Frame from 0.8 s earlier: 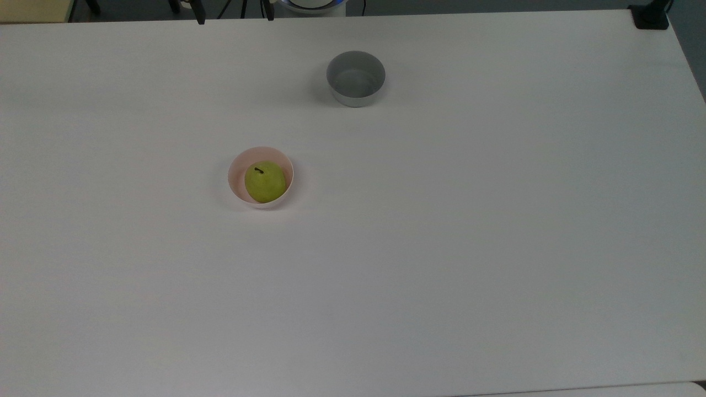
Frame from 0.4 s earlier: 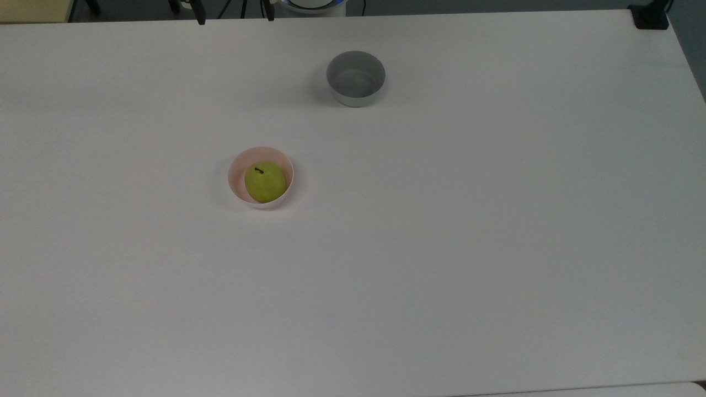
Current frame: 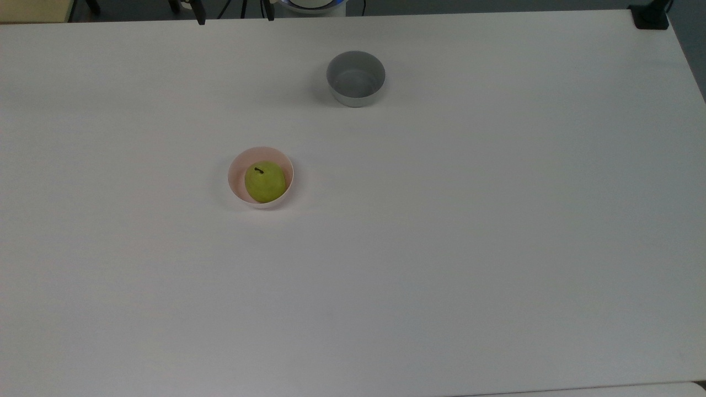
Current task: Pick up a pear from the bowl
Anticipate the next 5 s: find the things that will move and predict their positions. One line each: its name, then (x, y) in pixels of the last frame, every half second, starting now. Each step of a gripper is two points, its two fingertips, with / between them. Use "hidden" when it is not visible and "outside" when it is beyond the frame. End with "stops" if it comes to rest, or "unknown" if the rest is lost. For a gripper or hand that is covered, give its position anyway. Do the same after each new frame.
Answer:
green pear: (265, 182) (265, 182) (265, 182) (265, 182) (266, 182) (267, 181) (258, 166) (238, 120) (221, 59) (176, 22) (139, 47)
gripper: (205, 18)/(268, 14) (192, 27)/(254, 11) (202, 82)/(258, 61) (220, 145)/(272, 130) (245, 179)/(292, 166) (256, 183)/(284, 175) (249, 175)/(278, 168) (217, 117)/(250, 110) (204, 47)/(240, 39) (147, 11)/(183, 1) (113, 51)/(146, 45)

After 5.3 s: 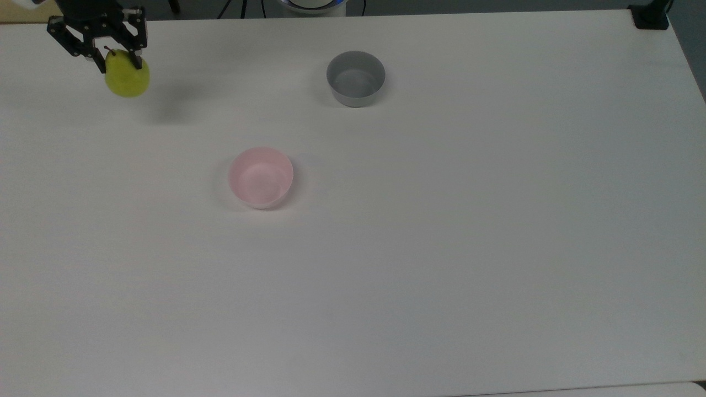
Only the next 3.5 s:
green pear: (127, 73) (121, 99) (126, 119) stops
gripper: (106, 70)/(138, 67) (103, 100)/(132, 98) (110, 118)/(137, 116) (95, 114)/(142, 111) (87, 90)/(138, 85) (94, 45)/(150, 41) outside outside

